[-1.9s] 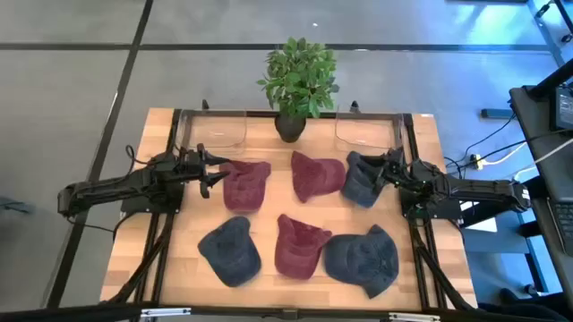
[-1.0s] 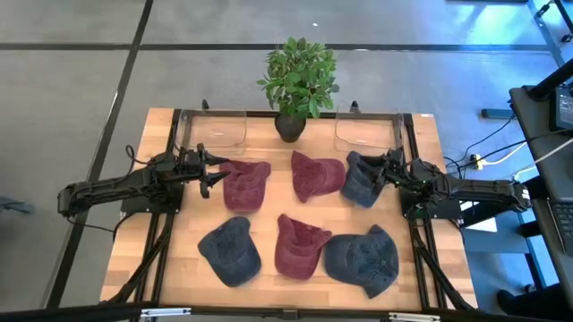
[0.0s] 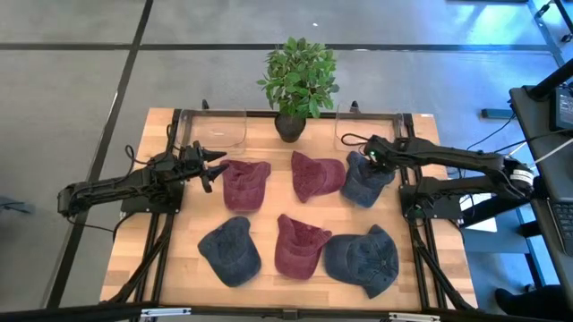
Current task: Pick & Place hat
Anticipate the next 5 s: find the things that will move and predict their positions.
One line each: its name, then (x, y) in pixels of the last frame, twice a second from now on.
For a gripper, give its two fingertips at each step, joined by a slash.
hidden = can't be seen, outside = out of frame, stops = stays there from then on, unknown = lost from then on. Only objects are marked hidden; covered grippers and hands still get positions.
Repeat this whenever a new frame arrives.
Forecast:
blue baseball cap: (367, 179) (367, 179) (367, 179) (371, 176) (360, 182) (360, 199) (361, 199) (361, 199) (358, 202) (362, 186) (367, 133)
robot's right gripper: (368, 169)/(380, 166) (363, 170)/(376, 165) (366, 173)/(374, 169) (373, 168)/(375, 166) (356, 180)/(367, 176) (351, 188)/(359, 182) (358, 186)/(364, 179) (359, 188)/(364, 183) (362, 186)/(364, 185) (360, 173)/(362, 172) (381, 118)/(383, 117)

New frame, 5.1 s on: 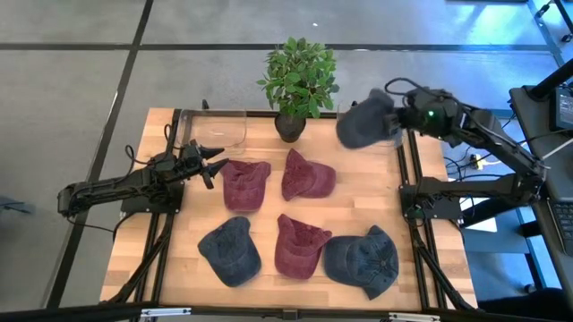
blue baseball cap: (368, 121) (387, 121) (390, 122) stops
robot's right gripper: (388, 109)/(389, 109) (396, 106)/(398, 106) (401, 111)/(403, 111) (403, 110)/(408, 109) (401, 110)/(411, 109) (373, 119)/(385, 115) (356, 178)/(365, 173) (376, 246)/(387, 242) (386, 272)/(399, 267) (383, 269)/(395, 265) (377, 264)/(389, 261)

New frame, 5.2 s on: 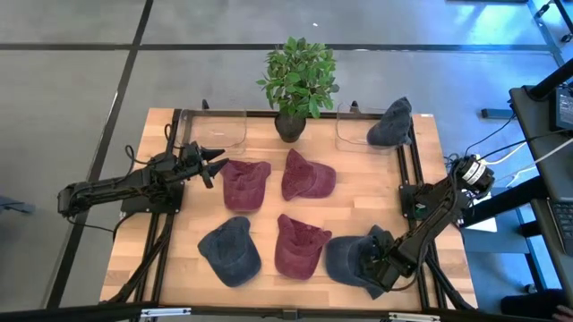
blue baseball cap: (364, 261) (367, 260) (366, 249) (360, 214) (369, 154) (385, 116) (374, 115) (372, 122) stops
robot's left gripper: (225, 151)/(229, 159) (225, 151)/(229, 159) (225, 151)/(229, 159) (226, 152)/(230, 160) (226, 152)/(230, 160) (226, 152)/(229, 160) (226, 152)/(230, 160) (226, 152)/(230, 160) (226, 152)/(229, 160) (225, 148)/(226, 157) (245, 149)/(248, 160)
robot's right gripper: (378, 264)/(390, 261) (384, 262)/(387, 261) (375, 257)/(378, 256) (372, 213)/(374, 212) (377, 142)/(380, 141) (392, 104)/(395, 103) (379, 107)/(381, 106) (384, 119)/(387, 118) (388, 111)/(399, 106) (370, 107)/(381, 102) (361, 117)/(371, 112)

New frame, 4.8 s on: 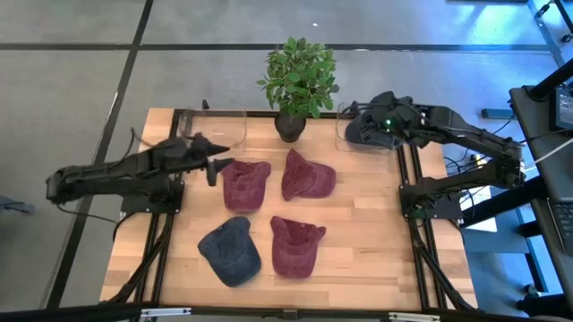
maroon baseball cap: (244, 184) (244, 184) (244, 184) (245, 184) (245, 184) (245, 184) (245, 184) (249, 186) (256, 190) (252, 182) (235, 151)
robot's left gripper: (232, 149)/(236, 159) (253, 152)/(253, 160) (252, 161)/(252, 169) (250, 161)/(251, 171) (257, 155)/(257, 168) (258, 159)/(254, 170) (255, 162)/(252, 173) (258, 170)/(256, 176) (258, 176)/(258, 176) (252, 168)/(252, 168) (230, 136)/(230, 136)
robot's right gripper: (363, 115)/(374, 109) (359, 120)/(370, 115) (359, 123)/(369, 117) (360, 124)/(370, 117) (360, 124)/(370, 117) (361, 124)/(371, 117) (362, 124)/(371, 117) (363, 125)/(372, 118) stops

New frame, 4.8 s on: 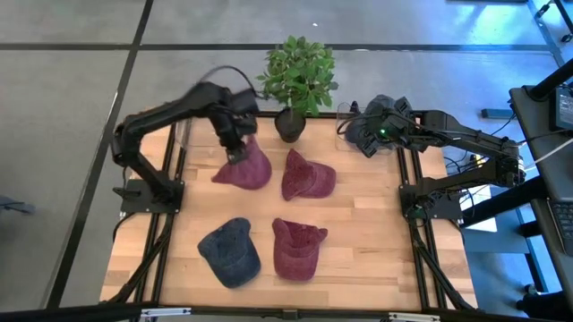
maroon baseball cap: (244, 165) (220, 129) (207, 108) (208, 118) (201, 124) stops
robot's left gripper: (241, 157)/(241, 157) (208, 107)/(208, 107) (200, 98)/(200, 98) (202, 105)/(202, 105) (190, 114)/(190, 114) (188, 112)/(189, 113) (186, 111)/(191, 114) (185, 108)/(194, 114) (213, 115)/(222, 119) (256, 150)/(265, 154) (282, 164)/(290, 167)

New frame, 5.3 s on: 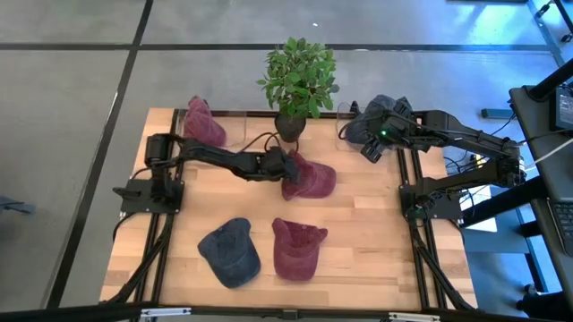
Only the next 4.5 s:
maroon baseball cap: (307, 177) (307, 177) (306, 177) (307, 177) (283, 159) (240, 129) (227, 123) (216, 119) (211, 120) (210, 121)
robot's left gripper: (285, 168)/(293, 170) (283, 172)/(291, 174) (284, 172)/(289, 174) (286, 173)/(286, 173) (279, 146)/(279, 146) (227, 114)/(227, 114) (212, 105)/(212, 105) (209, 94)/(209, 94) (210, 106)/(210, 106) (211, 117)/(212, 118)

